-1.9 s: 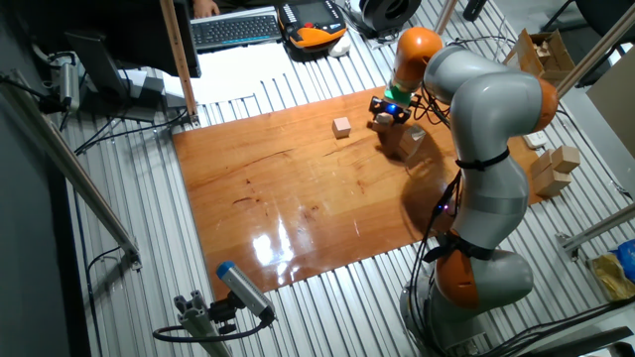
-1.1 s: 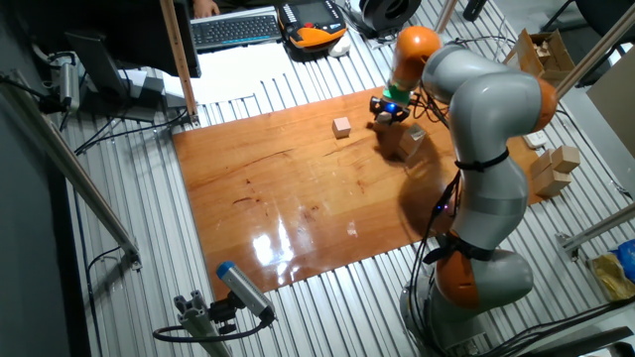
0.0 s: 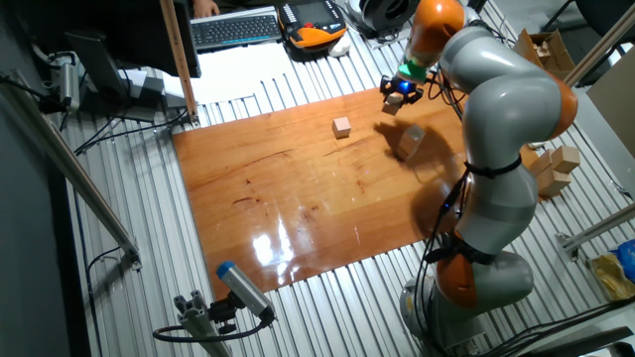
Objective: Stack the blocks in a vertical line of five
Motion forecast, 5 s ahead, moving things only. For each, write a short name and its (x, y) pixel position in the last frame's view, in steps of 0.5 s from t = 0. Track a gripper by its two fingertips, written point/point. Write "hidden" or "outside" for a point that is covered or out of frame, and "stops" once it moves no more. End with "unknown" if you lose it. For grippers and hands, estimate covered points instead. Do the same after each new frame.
small wooden cube: (392, 104) (396, 103) (399, 103) (401, 104) (403, 106) (405, 108) (409, 111) (414, 113) (415, 114) stops
gripper: (384, 100)/(397, 105) (388, 100)/(401, 105) (390, 99)/(403, 104) (392, 101)/(406, 106) (394, 103)/(408, 107) (396, 104)/(410, 109) (400, 106)/(413, 112) (407, 109)/(419, 116) (408, 109)/(420, 117) (411, 110)/(421, 119) (414, 112)/(424, 121)

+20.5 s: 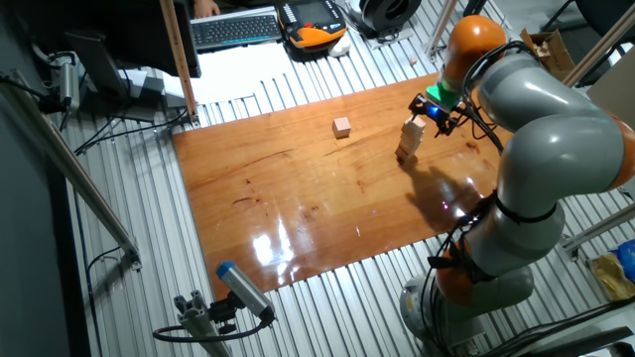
gripper: (412, 118)/(434, 134) (414, 124)/(426, 133) (417, 128)/(421, 130) (419, 129)/(419, 129) (415, 130)/(415, 130) (413, 130)/(413, 130) (407, 132)/(407, 132) (402, 132)/(402, 132) (394, 129)/(394, 129) (393, 129)/(393, 129) (391, 124)/(391, 124)

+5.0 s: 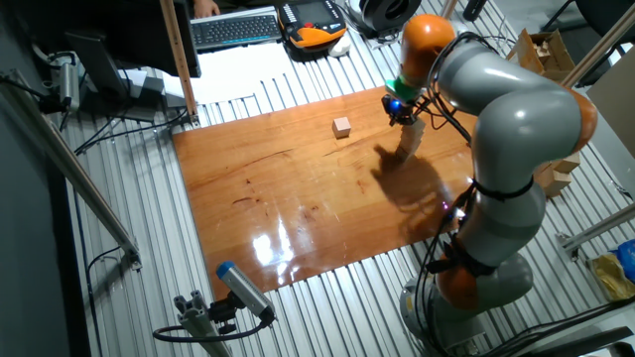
gripper: (391, 124)/(391, 124) (388, 120)/(388, 120) (389, 116)/(389, 116) (393, 112)/(393, 112) (400, 110)/(400, 110) stops

